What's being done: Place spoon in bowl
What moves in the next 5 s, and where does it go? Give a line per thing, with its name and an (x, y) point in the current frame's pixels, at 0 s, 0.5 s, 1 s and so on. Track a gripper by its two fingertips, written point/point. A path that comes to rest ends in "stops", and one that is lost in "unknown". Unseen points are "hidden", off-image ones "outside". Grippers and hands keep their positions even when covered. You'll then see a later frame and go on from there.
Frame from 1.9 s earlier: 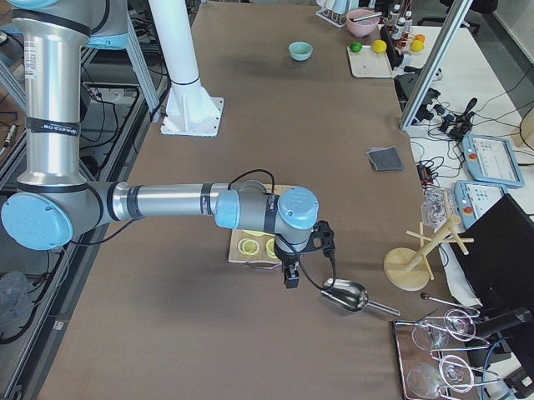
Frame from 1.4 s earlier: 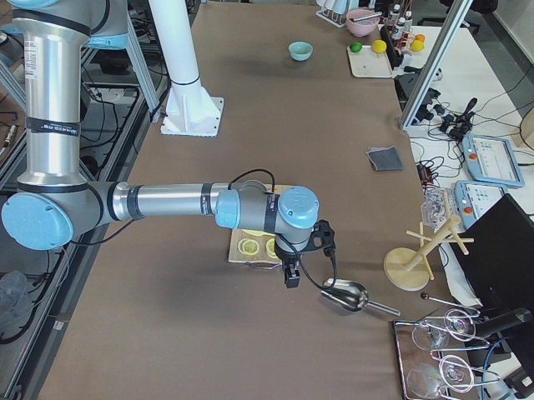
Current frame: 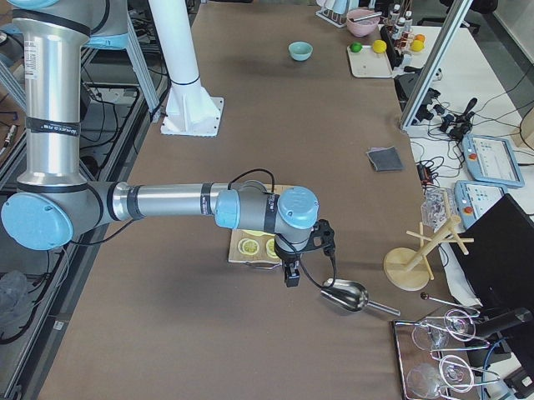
robot's left gripper: outside outside outside outside (301, 1)/(299, 7) (302, 20)/(300, 26) (303, 30)/(300, 37) (302, 37)/(299, 44) (301, 42)/(298, 47) (299, 45)/(297, 48) (298, 47)/(298, 48)
robot's right gripper: (282, 250)/(288, 280) (282, 250)/(288, 279) (283, 249)/(289, 278) (283, 243)/(290, 273) (287, 238)/(297, 265) (288, 231)/(299, 256) stops

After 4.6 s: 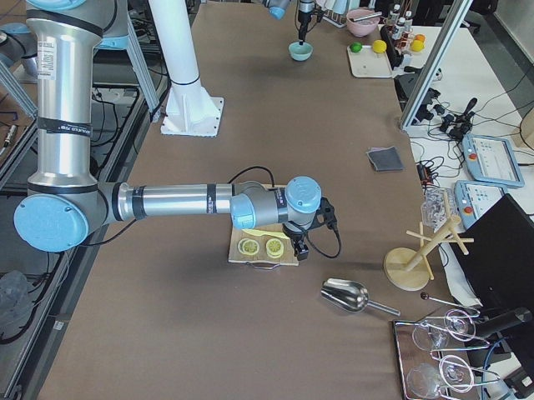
light green bowl: (300, 51) (303, 52) (306, 53) (308, 71) (301, 89) (293, 106) (290, 113) (288, 115) stops
robot's left gripper: (299, 46)/(297, 48) (298, 47)/(298, 47) (303, 46)/(303, 47) (304, 65)/(304, 65) (295, 89)/(295, 89) (288, 101)/(288, 102) (286, 108)/(286, 108) (284, 109)/(284, 110) (284, 109)/(284, 110) (285, 106)/(285, 111) (291, 99)/(291, 103)
robot's right gripper: (287, 228)/(297, 254) (287, 227)/(297, 252) (288, 205)/(296, 231) (287, 180)/(292, 203) (276, 182)/(279, 203) (273, 188)/(277, 208) (275, 193)/(278, 210) (277, 194)/(279, 210) (275, 196)/(277, 210) (274, 198)/(276, 208) (275, 199)/(276, 202)

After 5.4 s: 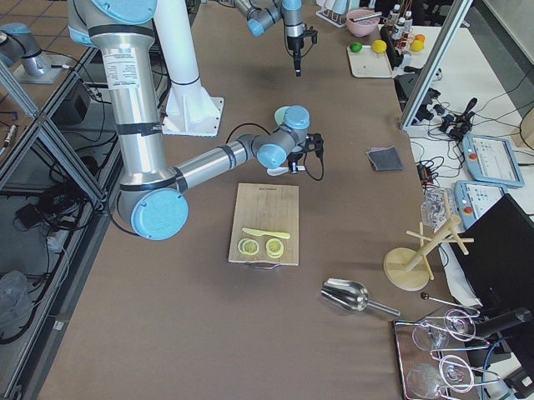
white spoon: (284, 170) (296, 131) (303, 114) (298, 117) (294, 120) hidden hidden (294, 121) stops
robot's left gripper: (296, 76)/(296, 80) (303, 49)/(302, 54) (306, 41)/(304, 46) (306, 41)/(304, 45) (306, 35)/(305, 40) (308, 15)/(305, 20) outside/(304, 1) outside/(296, 0) outside/(295, 2) outside/(294, 3) outside/(292, 4)
robot's right gripper: (290, 169)/(290, 173) (303, 125)/(303, 128) (308, 114)/(307, 116) (308, 105)/(304, 116) (311, 106)/(307, 124) (318, 144)/(319, 164) (318, 204)/(324, 230) (313, 246)/(322, 274) (312, 252)/(319, 281) (316, 247)/(323, 275) (316, 248)/(323, 277)

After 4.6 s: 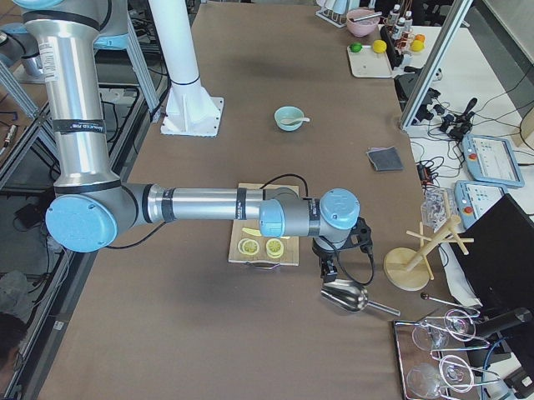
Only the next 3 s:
robot's right gripper: (316, 247)/(323, 275) (316, 248)/(323, 278) (313, 248)/(320, 278) (305, 245)/(311, 275) (301, 253)/(307, 282) stops

